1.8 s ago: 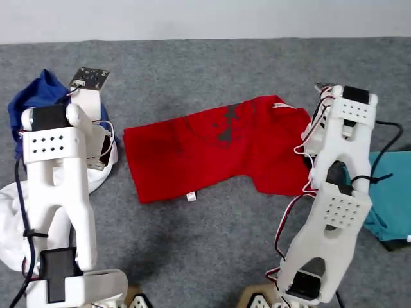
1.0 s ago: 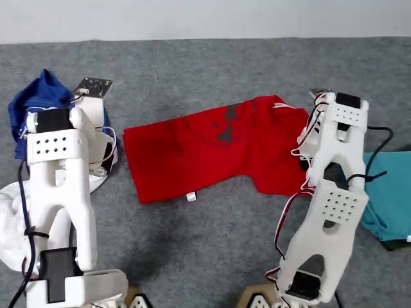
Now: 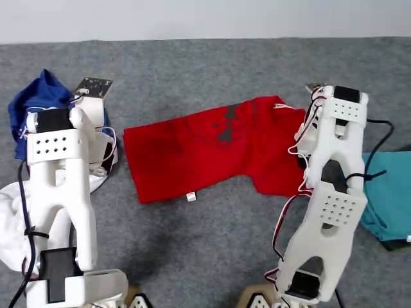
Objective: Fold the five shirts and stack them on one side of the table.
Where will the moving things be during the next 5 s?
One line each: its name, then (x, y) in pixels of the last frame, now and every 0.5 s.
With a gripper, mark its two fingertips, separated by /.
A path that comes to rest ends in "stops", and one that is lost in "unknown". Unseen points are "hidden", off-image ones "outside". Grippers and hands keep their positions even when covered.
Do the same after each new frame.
right gripper: (302, 166)/(311, 168) (302, 166)/(311, 168) (307, 160)/(314, 161) (308, 160)/(317, 162) (307, 160)/(316, 162) (306, 158)/(314, 160) (305, 157)/(312, 159) (306, 161)/(316, 163) (302, 170)/(315, 172) stops

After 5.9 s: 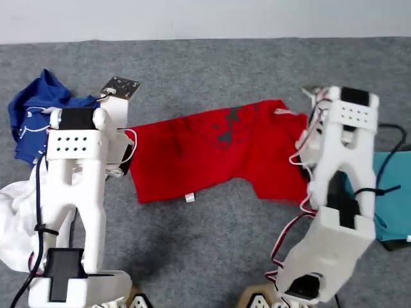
red t-shirt: (224, 153) (225, 156) (225, 156) (225, 156) (225, 151) (226, 151) (227, 151) (230, 151) (238, 150) stops
left gripper: (116, 175)/(106, 173) (116, 175)/(106, 173) (98, 174)/(88, 173) (94, 175)/(84, 174) (95, 180)/(85, 178) (95, 180)/(85, 178) (104, 180)/(94, 178) (116, 180)/(107, 177) (143, 180)/(135, 177) (155, 181)/(148, 178) (154, 183)/(147, 179)
right gripper: (306, 173)/(316, 175) (320, 180)/(329, 182) (310, 145)/(319, 145) (292, 130)/(302, 129) (295, 116)/(303, 114) (295, 122)/(302, 120) (303, 124)/(310, 122) (312, 126)/(319, 125) (327, 130)/(333, 130) (326, 131)/(333, 131) (297, 131)/(303, 129)

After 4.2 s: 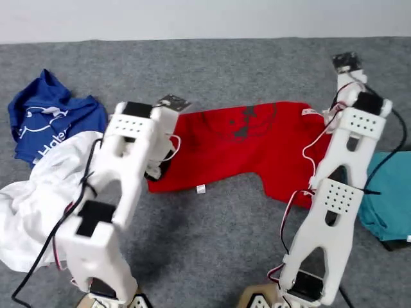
right gripper: (333, 132)/(339, 132) (322, 131)/(328, 130) (280, 130)/(286, 128) (263, 131)/(269, 128) (311, 142)/(317, 142) (330, 140)/(338, 141) (309, 135)/(318, 135) (302, 132)/(312, 130) (303, 128)/(313, 127) (309, 124)/(318, 124) (315, 120)/(323, 120)

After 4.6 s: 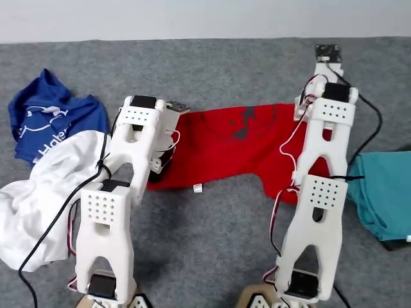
right gripper: (310, 123)/(319, 124) (316, 119)/(325, 119) (322, 115)/(330, 115) (316, 112)/(323, 112) (303, 112)/(310, 111) (303, 116)/(311, 114) (307, 121)/(316, 120) (310, 127)/(318, 127) (318, 123)/(325, 122) (328, 123)/(335, 122) (328, 121)/(336, 120)

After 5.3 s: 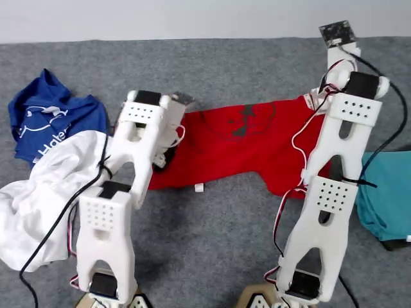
left gripper: (158, 171)/(150, 167) (152, 175)/(144, 172) (152, 181)/(144, 178) (152, 181)/(144, 178) (153, 170)/(146, 167) (198, 150)/(191, 145) (249, 185)/(241, 175) (269, 207)/(261, 192) (265, 205)/(261, 194) (264, 198)/(262, 193) (259, 183)/(256, 178)
right gripper: (325, 114)/(334, 114) (338, 123)/(348, 124) (299, 166)/(310, 167) (286, 187)/(296, 189) (289, 173)/(299, 174) (323, 168)/(334, 169) outside outside outside outside outside

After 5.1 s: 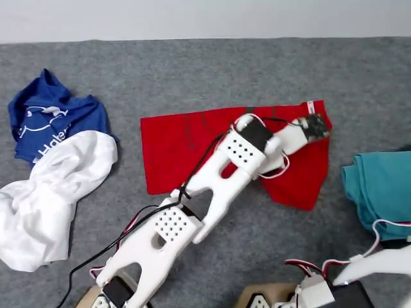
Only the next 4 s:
left gripper: (257, 178)/(254, 174) (256, 170)/(250, 166) (275, 191)/(271, 184) (276, 201)/(272, 192) (275, 205)/(272, 197) (274, 196)/(271, 190) (259, 177)/(252, 171) (207, 172)/(191, 168) (155, 167)/(130, 166)

